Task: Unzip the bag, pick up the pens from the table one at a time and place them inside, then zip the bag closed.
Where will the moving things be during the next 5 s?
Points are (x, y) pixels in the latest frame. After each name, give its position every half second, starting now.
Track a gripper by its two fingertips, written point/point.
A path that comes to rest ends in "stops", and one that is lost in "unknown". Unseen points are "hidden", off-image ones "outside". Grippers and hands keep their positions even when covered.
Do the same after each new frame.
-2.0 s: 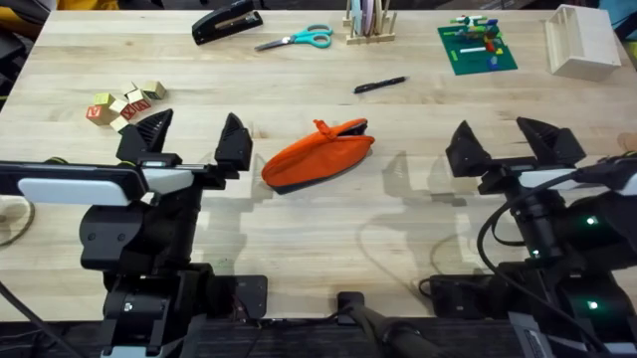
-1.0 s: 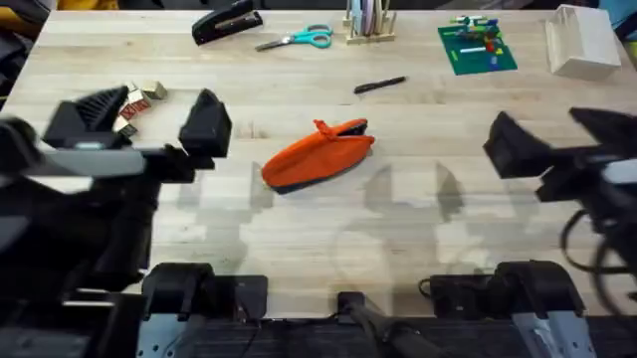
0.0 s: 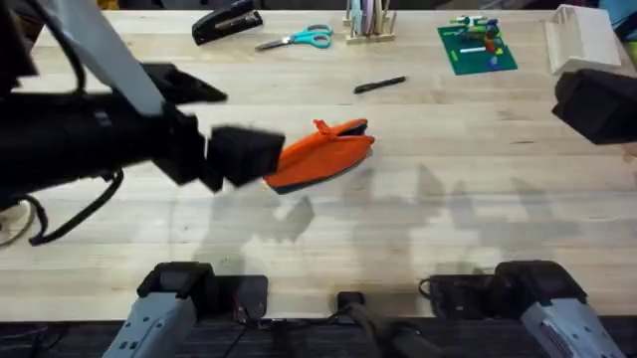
robot's left gripper: (222, 95)/(275, 127) (244, 130)/(279, 174) (241, 143)/(273, 180) (247, 153)/(276, 182) (261, 157)/(287, 182) (276, 169)/(277, 169) (277, 167)/(277, 168) (276, 152)/(276, 152) stops
robot's right gripper: (564, 73)/outside (564, 72)/outside (561, 79)/outside (562, 79)/outside (560, 83)/outside (558, 87)/outside (514, 102)/(581, 89) (379, 126)/(411, 104) (327, 115)/(370, 100) (309, 114)/(353, 117) (299, 111)/(340, 104)

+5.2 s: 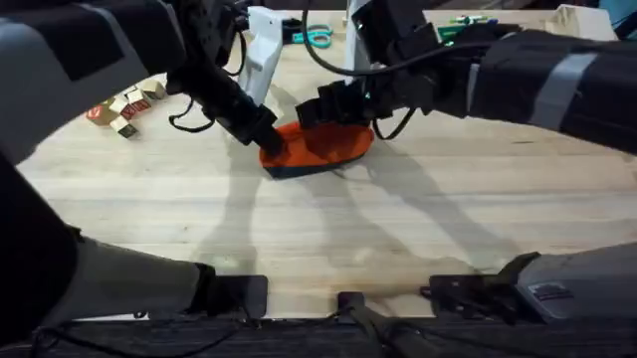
robot's left gripper: (275, 151)/(276, 151) (276, 150)/(276, 150) (278, 147)/(278, 147) (280, 146)/(280, 146) (279, 146)/(279, 146) (272, 147)/(272, 147) (271, 147)/(271, 147) (265, 146)/(266, 146) (268, 146)/(268, 146) (274, 144)/(275, 144) (271, 129)/(297, 150)
robot's right gripper: (303, 118)/(335, 112) (316, 117)/(316, 117) (319, 112)/(319, 112) (320, 106)/(320, 106) (317, 101)/(317, 101) (299, 100)/(299, 100) (268, 106)/(268, 106) (261, 105)/(266, 104) (261, 134)/(302, 113) (283, 141)/(324, 106) (309, 137)/(352, 103)

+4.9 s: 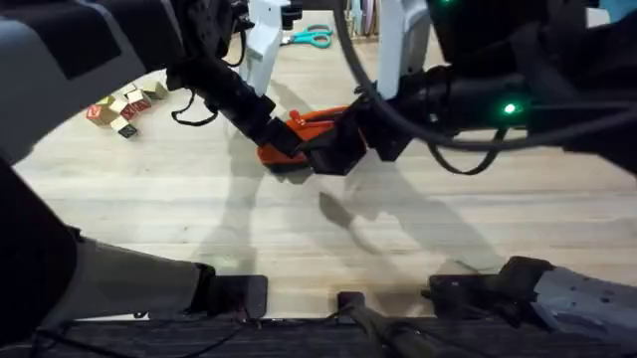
robot's left gripper: (269, 130)/(295, 151) (259, 117)/(287, 142) (201, 65)/(241, 111) (201, 64)/(240, 112) (201, 67)/(241, 115) (201, 64)/(240, 113) stops
robot's right gripper: (303, 142)/(345, 106) (330, 111)/(375, 80) (333, 100)/(372, 55) (332, 90)/(341, 15) (333, 70)/(333, 52) (322, 106)/(322, 106) (317, 113)/(317, 113) (311, 117)/(311, 117) (310, 132)/(310, 132) (313, 154)/(310, 117) (312, 152)/(310, 114)

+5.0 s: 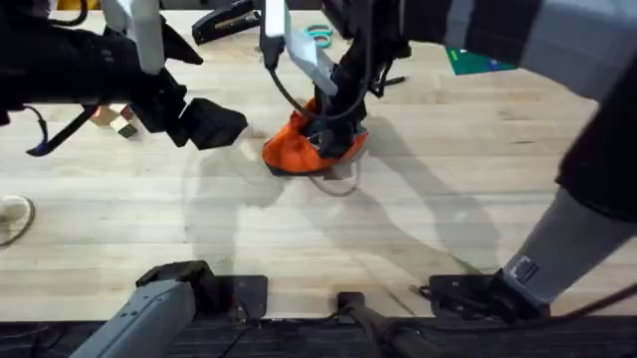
black pen: (380, 85) (380, 85) (380, 85) (380, 85) (380, 85) (380, 85) (395, 64) (409, 44) (417, 37) (398, 81) (379, 124)
robot's right gripper: (312, 152)/(310, 114) (324, 66)/(339, 11) outside outside/(436, 7) (382, 21)/(419, 50) (375, 77)/(400, 91) (389, 84)/(390, 84) (393, 51)/(394, 52) outside (448, 22)/(449, 22) (391, 148)/(391, 148)

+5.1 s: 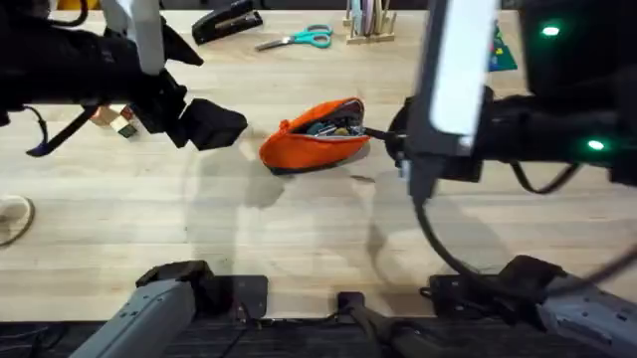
black pen: (375, 133) hidden hidden hidden hidden hidden hidden hidden hidden (312, 133) (312, 133)
robot's left gripper: (200, 62)/(240, 111) (200, 62)/(240, 111) (202, 71)/(241, 118) (202, 71)/(241, 118) (202, 71)/(241, 118) (202, 71)/(241, 118) (187, 63)/(227, 114) (190, 81)/(215, 128) (208, 97)/(222, 138) (217, 104)/(225, 147) (219, 107)/(225, 150)
robot's right gripper: (380, 140)/(380, 140) (356, 123)/(356, 123) (340, 122)/(340, 122) (311, 130)/(311, 130) (306, 157)/(295, 119) (301, 155)/(296, 102) (286, 138)/(307, 87) (289, 142)/(320, 106) (295, 127)/(333, 90) (306, 126)/(346, 88) (293, 121)/(334, 84)

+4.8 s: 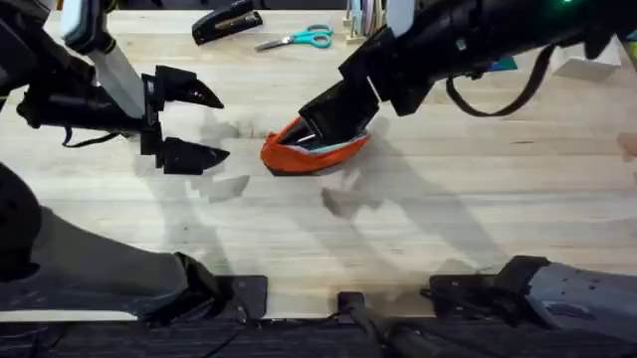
robot's left gripper: (219, 107)/(226, 149) (219, 108)/(226, 150) (220, 109)/(226, 151) (220, 110)/(226, 151) (220, 110)/(226, 151) (218, 118)/(222, 159) (216, 117)/(221, 159) (216, 117)/(221, 159) (217, 117)/(221, 159) (219, 107)/(226, 150) (247, 105)/(249, 148)
robot's right gripper: (302, 114)/(345, 76) (269, 120)/(310, 81) (233, 123)/(289, 85) (229, 122)/(285, 101) (231, 138)/(280, 118) (232, 142)/(278, 119) (246, 144)/(273, 130) (263, 142)/(265, 140) (264, 134)/(264, 134) (257, 114)/(257, 113) (259, 103)/(259, 103)

